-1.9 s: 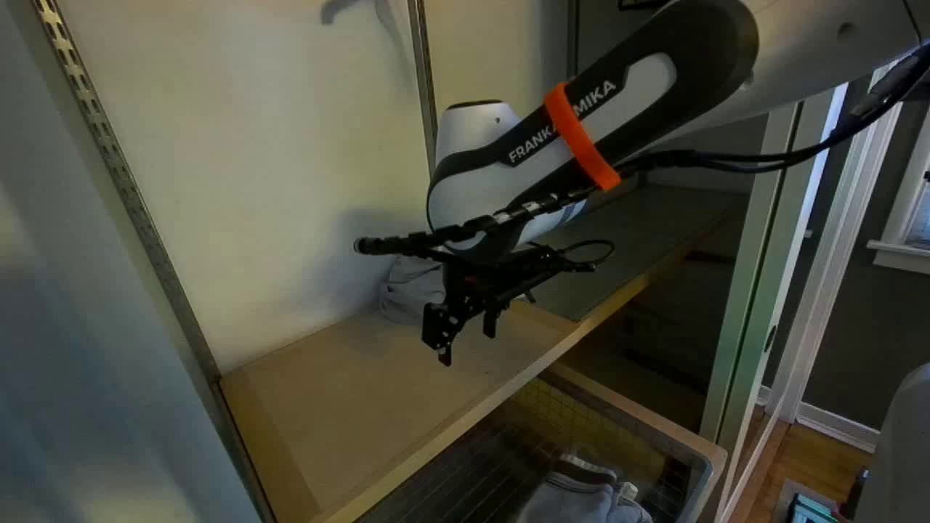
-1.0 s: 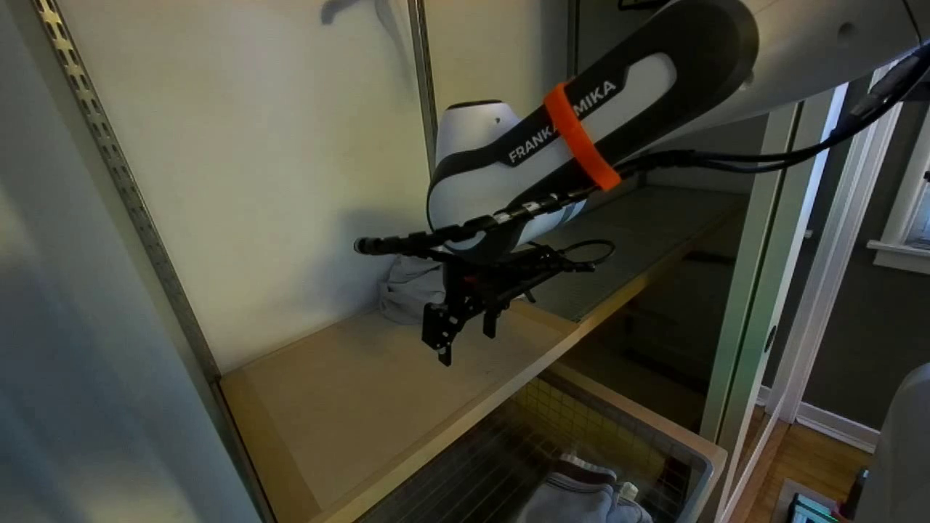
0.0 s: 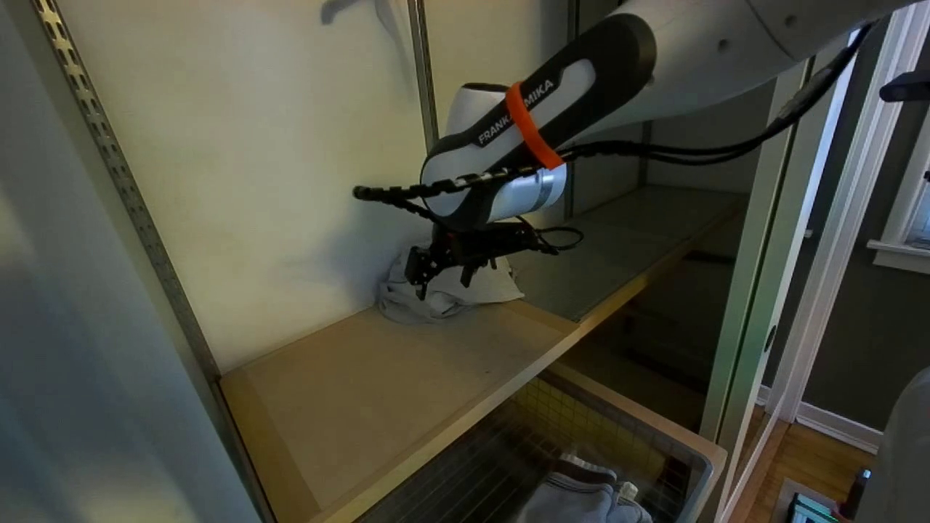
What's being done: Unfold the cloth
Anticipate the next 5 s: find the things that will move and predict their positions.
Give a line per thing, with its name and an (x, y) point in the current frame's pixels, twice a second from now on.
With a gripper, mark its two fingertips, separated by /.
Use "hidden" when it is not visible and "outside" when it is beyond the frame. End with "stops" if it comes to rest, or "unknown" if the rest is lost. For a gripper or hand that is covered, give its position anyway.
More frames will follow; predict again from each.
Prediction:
white cloth: (462, 276) (462, 276) (462, 276) (462, 276) (462, 276) (461, 274) (459, 269) (456, 277) (421, 316) (392, 345) (381, 349)
gripper: (463, 284)/(423, 297) (451, 264)/(414, 272) (448, 241)/(413, 245) (435, 244)/(413, 245) (426, 250)/(416, 250) (422, 243)/(421, 243) (417, 232)/(416, 232) (413, 271)/(412, 271) (367, 310)/(366, 311) (316, 283)/(315, 283) (319, 274)/(315, 274)

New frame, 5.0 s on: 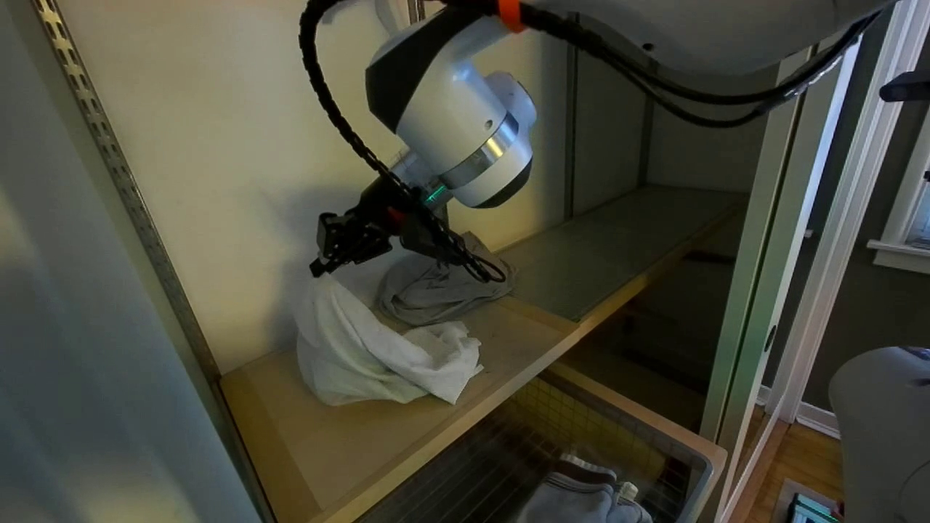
white cloth: (381, 349) (366, 410) stops
gripper: (319, 274)/(315, 274) (396, 300)/(368, 300) (451, 312)/(413, 319) (426, 325)/(386, 326) (421, 341)/(382, 339) (414, 350)/(375, 344) (414, 352)/(374, 344) (428, 353)/(390, 344) (423, 362)/(385, 353) (406, 358)/(382, 351) (393, 353)/(391, 353)

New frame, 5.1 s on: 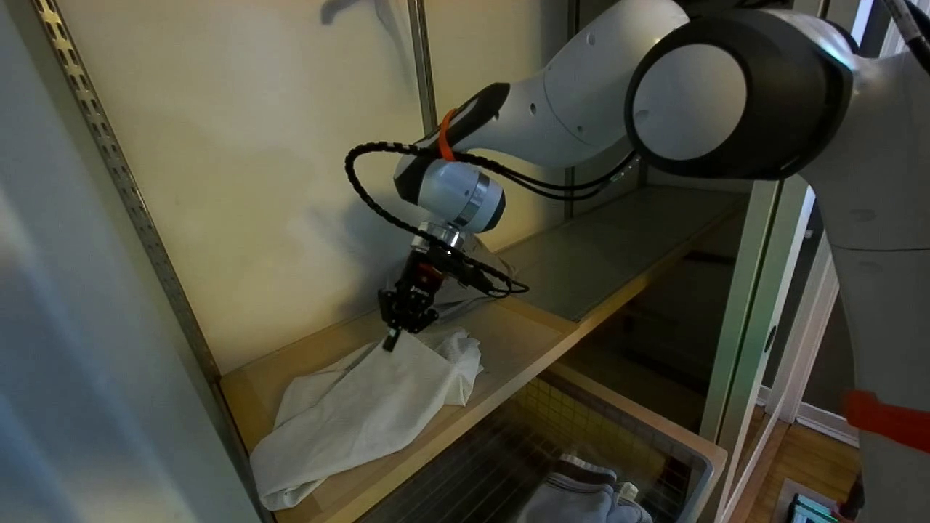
white cloth: (368, 407) (372, 377) (391, 326) (407, 310) (420, 306) (434, 302) (432, 311) stops
gripper: (392, 352)/(391, 352) (379, 296)/(378, 295) (394, 187)/(393, 186) (419, 132)/(418, 131) (448, 131)/(448, 130) (468, 159)/(462, 155) (451, 203)/(426, 189) (460, 253)/(422, 240) (510, 286)/(467, 286) (511, 318)/(468, 324) (502, 320)/(461, 326)

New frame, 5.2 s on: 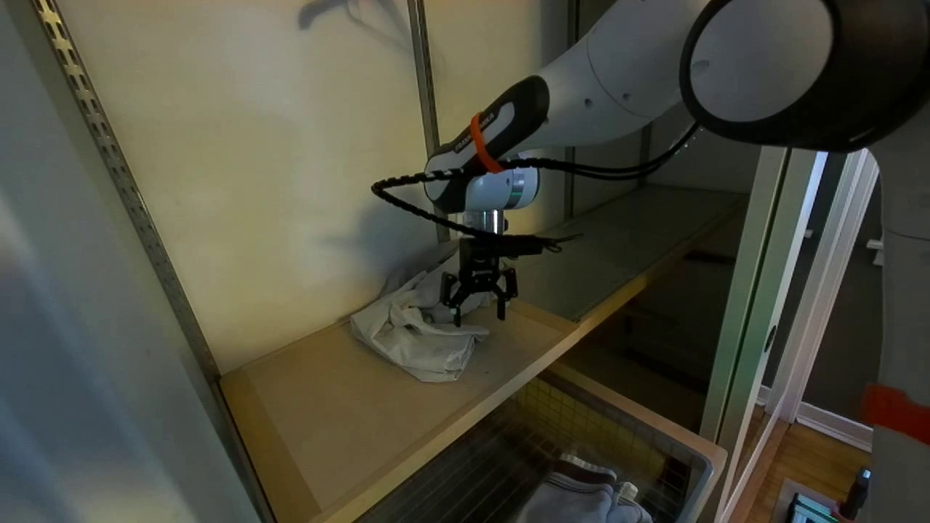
white cloth: (432, 311) (432, 311) (432, 311) (432, 311) (432, 311) (432, 311) (432, 311) (430, 311) (421, 310) (388, 310) (355, 307)
gripper: (501, 319)/(461, 326) (491, 321)/(460, 332) (479, 329)/(456, 345) (468, 328)/(453, 342) (460, 334)/(456, 337) (458, 321)/(457, 323) (464, 324)/(463, 325) (462, 325)/(461, 326) (376, 302)/(375, 303) (280, 259)/(279, 259) (236, 199)/(235, 199)

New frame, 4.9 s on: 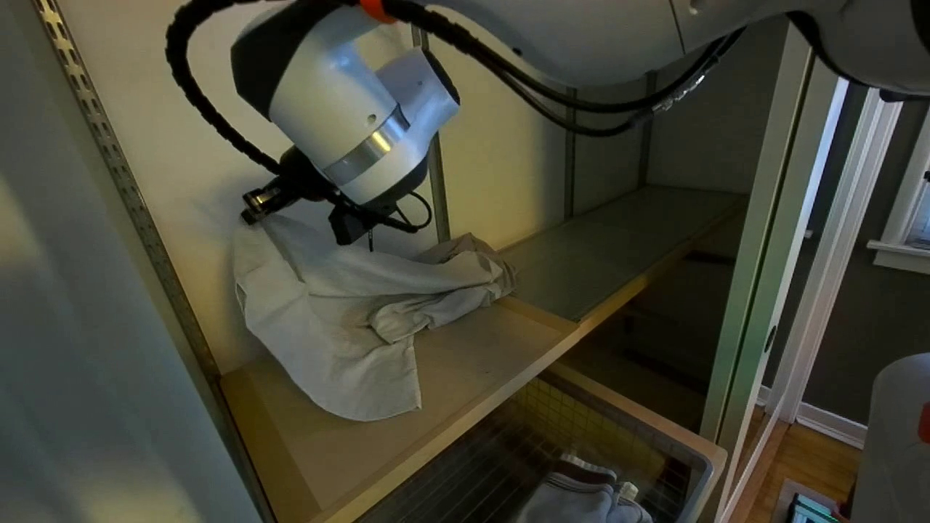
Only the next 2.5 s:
white cloth: (356, 312) (358, 303) (367, 319) (366, 337) stops
gripper: (250, 219)/(249, 220) (245, 175)/(244, 175) (292, 227)/(291, 227) (312, 251)/(296, 262) (402, 257)/(375, 284) (480, 327)/(458, 360)

